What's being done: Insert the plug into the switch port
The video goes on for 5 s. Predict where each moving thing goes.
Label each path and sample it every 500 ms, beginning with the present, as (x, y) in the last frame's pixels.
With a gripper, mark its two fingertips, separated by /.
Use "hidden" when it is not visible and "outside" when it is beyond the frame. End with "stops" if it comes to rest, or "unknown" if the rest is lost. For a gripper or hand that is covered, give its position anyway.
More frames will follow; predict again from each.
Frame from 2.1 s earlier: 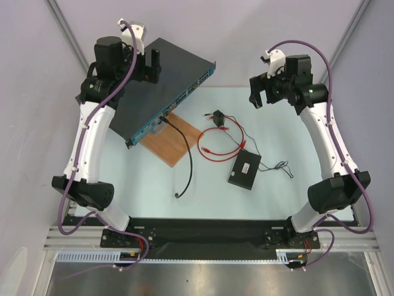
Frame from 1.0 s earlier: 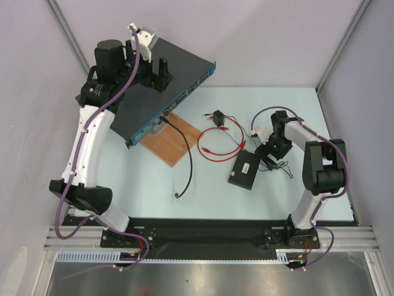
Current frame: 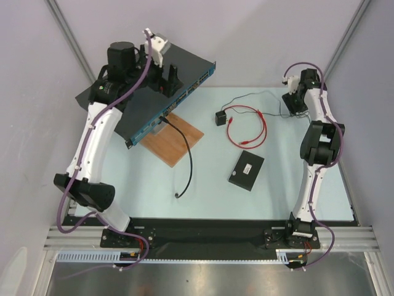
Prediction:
small black network switch: (246, 170) (246, 170) (249, 171) (262, 177) (274, 175) (275, 174) (284, 155) (284, 152) stops
black barrel plug on thin cord: (222, 108) (216, 111) (216, 111) (216, 111) (216, 111) (216, 111) (216, 111) (216, 111) (216, 111) (216, 111) (213, 111)
robot's left gripper: (165, 71)/(183, 84) (177, 76)/(193, 88) (169, 77)/(186, 86) (170, 76)/(186, 85) (175, 77)/(190, 87) (176, 80)/(191, 89) (177, 80)/(191, 89) (179, 80)/(193, 89) (179, 79)/(193, 87) stops
robot's right gripper: (291, 117)/(301, 112) (250, 135)/(263, 123) (225, 169)/(231, 156) (248, 181)/(250, 165) (266, 172)/(272, 152) (271, 196)/(276, 177) (286, 181)/(291, 164) (299, 165)/(303, 147) (269, 120)/(280, 107) (243, 112)/(252, 108) (225, 125)/(233, 121)

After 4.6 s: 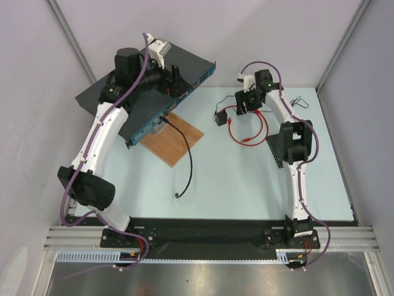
black barrel plug on thin cord: (216, 111) (211, 111) (210, 111) (211, 111) (211, 111) (210, 111) (219, 112) (231, 113) (238, 114) (238, 113) (234, 115)
robot's left gripper: (177, 78)/(191, 86) (177, 78)/(191, 86) (175, 77)/(190, 85) (175, 77)/(190, 85) (174, 77)/(189, 84) (175, 77)/(190, 83) (185, 75)/(198, 81) (188, 78)/(200, 84) stops
robot's right gripper: (237, 114)/(247, 111) (221, 129)/(228, 125) (233, 115)/(240, 111) (256, 99)/(264, 97) (268, 104)/(275, 103) (267, 108)/(267, 108) (272, 98)/(272, 98) (315, 126)/(315, 126) (283, 109)/(295, 100) (273, 107)/(285, 101) (280, 113)/(283, 112)

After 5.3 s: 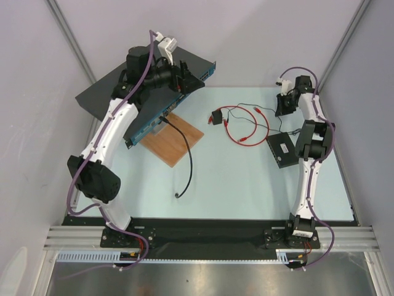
black barrel plug on thin cord: (228, 118) (247, 106) (238, 136) (255, 137) (249, 84) (252, 70) (252, 76) (252, 90) (252, 95) stops
robot's left gripper: (193, 78)/(205, 84) (240, 82)/(249, 84) (271, 109)/(282, 106) (264, 109)/(276, 104) (265, 95)/(271, 92) (267, 83)/(267, 83) (257, 89)/(257, 89) (252, 103)/(252, 103) (253, 107)/(253, 107) (253, 110)/(253, 110) (253, 113)/(253, 113)
robot's right gripper: (277, 115)/(277, 115) (281, 85)/(281, 85) (279, 104)/(279, 104) (275, 117)/(275, 117) (272, 140)/(272, 140) (264, 154)/(267, 152) (274, 110)/(284, 104) (260, 94)/(266, 92) (254, 93)/(260, 91) (252, 93)/(256, 92) (252, 94)/(254, 94)

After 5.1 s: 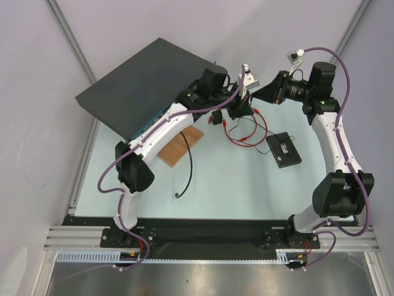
black barrel plug on thin cord: (251, 97) (251, 98) (251, 100) (255, 103) (256, 99) (256, 99) (252, 94) (247, 85) (224, 57) (214, 44) (220, 75)
robot's left gripper: (253, 113)/(253, 113) (253, 113)/(253, 113) (249, 109)/(253, 116) (242, 97)/(248, 105) (248, 93)/(254, 100) (253, 95)/(257, 100) (256, 101)/(256, 101) (246, 92)/(246, 92) (223, 63)/(223, 63) (210, 45)/(210, 45) (218, 77)/(218, 77)
robot's right gripper: (252, 94)/(254, 94) (250, 95)/(251, 95) (251, 94)/(251, 94) (255, 99)/(255, 99) (257, 94)/(257, 94) (256, 94)/(256, 94) (256, 94)/(256, 94) (279, 100)/(287, 104) (284, 140)/(295, 140) (256, 144)/(259, 144) (254, 127)/(262, 128)

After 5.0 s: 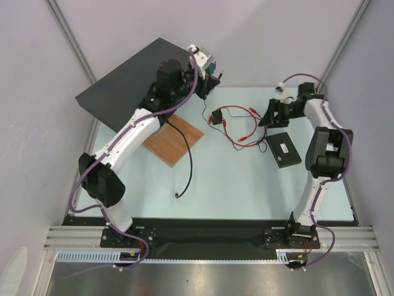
small black network switch: (284, 150) (284, 151) (287, 159) (289, 170) (290, 170) (290, 170) (290, 170) (287, 170) (268, 176) (263, 177) (263, 177)
black barrel plug on thin cord: (220, 76) (232, 113) (242, 137) (255, 159) (262, 167) (258, 173) (257, 174) (256, 174) (248, 173) (241, 166) (242, 166)
robot's left gripper: (219, 81)/(219, 81) (230, 121)/(230, 121) (237, 138)/(237, 138) (253, 167)/(253, 167) (260, 170)/(260, 170) (255, 176)/(255, 176) (254, 177)/(254, 177) (253, 177)/(253, 177) (245, 175)/(245, 175) (237, 168)/(237, 168) (238, 169)/(238, 169)
robot's right gripper: (258, 126)/(267, 127) (265, 130)/(273, 131) (266, 147)/(274, 147) (270, 146)/(281, 149) (286, 152)/(297, 155) (277, 164)/(286, 169) (295, 156)/(308, 157) (291, 164)/(300, 165) (272, 172)/(276, 172) (270, 169)/(278, 168) (266, 163)/(273, 164)

